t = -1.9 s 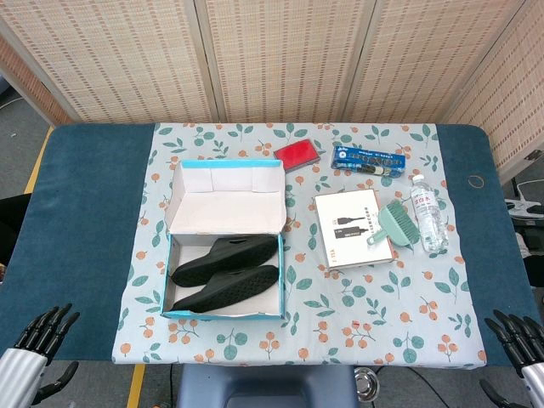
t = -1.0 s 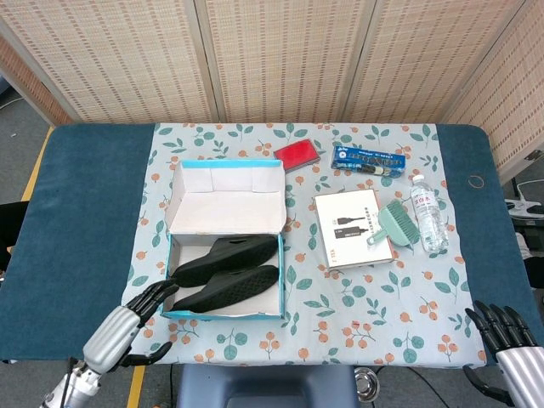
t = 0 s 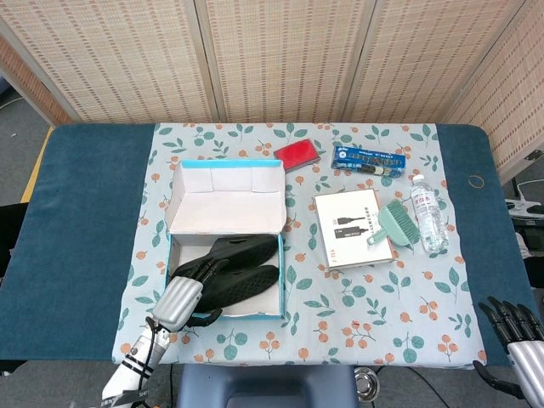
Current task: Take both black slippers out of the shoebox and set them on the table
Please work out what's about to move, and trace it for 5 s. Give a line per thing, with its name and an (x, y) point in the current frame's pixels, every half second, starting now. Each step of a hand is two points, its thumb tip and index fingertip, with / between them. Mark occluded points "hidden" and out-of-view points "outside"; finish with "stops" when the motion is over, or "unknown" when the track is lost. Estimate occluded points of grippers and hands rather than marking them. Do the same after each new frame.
black slipper: (226, 290) (226, 291) (221, 294) (225, 293) (224, 287) (225, 291) (235, 292) (235, 285) (231, 277) (143, 247) (68, 232)
black slipper: (225, 259) (225, 259) (222, 263) (226, 265) (225, 259) (226, 263) (235, 263) (230, 260) (232, 270) stops
open blue and white shoebox: (224, 240) (224, 240) (222, 244) (225, 247) (223, 245) (224, 247) (233, 248) (232, 243) (231, 248) stops
left robot hand: (220, 310)/(227, 261) (222, 308)/(228, 269) (219, 302)/(225, 274) (222, 298)/(227, 274) (220, 293)/(225, 271) (222, 298)/(228, 276) (231, 299)/(237, 278) (231, 294)/(237, 273) (220, 280)/(225, 259) (140, 259)/(143, 235) (69, 247)/(66, 220)
right robot hand: (475, 362)/(479, 304) (479, 361)/(484, 303) (480, 361)/(486, 303) (480, 362)/(487, 303) (479, 363)/(484, 304) (435, 359)/(428, 302) (337, 352)/(302, 313) (318, 345)/(282, 310) (321, 338)/(290, 299) (395, 354)/(379, 300) (441, 383)/(430, 321)

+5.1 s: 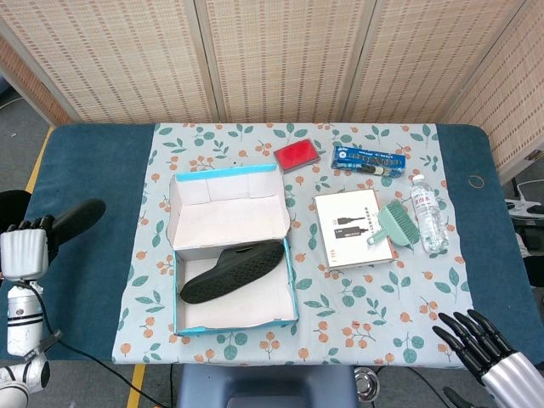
black slipper: (56, 231) (75, 247) (105, 252) (111, 260) stops
black slipper: (232, 271) (232, 271) (232, 271) (232, 271) (232, 271) (232, 271) (232, 272) (233, 275) (235, 267) (223, 259) (231, 263)
left robot hand: (57, 246)/(53, 218) (75, 259)/(72, 220) (111, 291)/(107, 247) (143, 311)/(141, 261) (194, 314)/(198, 264) (216, 303)/(226, 257) (208, 298)/(221, 257) (204, 299)/(211, 269) (209, 291)/(212, 268) (194, 279)/(198, 261) (202, 285)/(204, 267)
right robot hand: (445, 389)/(434, 328) (452, 383)/(446, 323) (463, 384)/(461, 323) (461, 385)/(458, 324) (462, 383)/(458, 322) (464, 379)/(461, 318) (466, 377)/(465, 316) (467, 377)/(466, 316) (467, 379)/(465, 318) (461, 382)/(456, 321) (390, 372)/(369, 321)

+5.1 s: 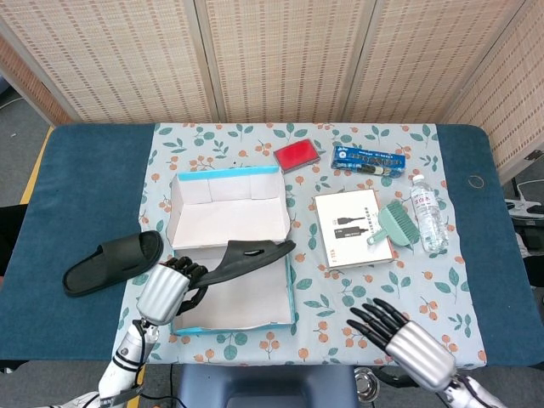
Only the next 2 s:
black slipper: (234, 264) (166, 241) (94, 264) (72, 289) (81, 297)
left robot hand: (205, 287)/(207, 269) (136, 277)/(136, 254) (66, 298)/(66, 276) (53, 321)/(51, 302) (55, 334)/(59, 301)
right robot hand: (373, 370)/(348, 321) (360, 360)/(337, 308) (417, 384)/(405, 323) (416, 391)/(404, 329) (420, 396)/(406, 334)

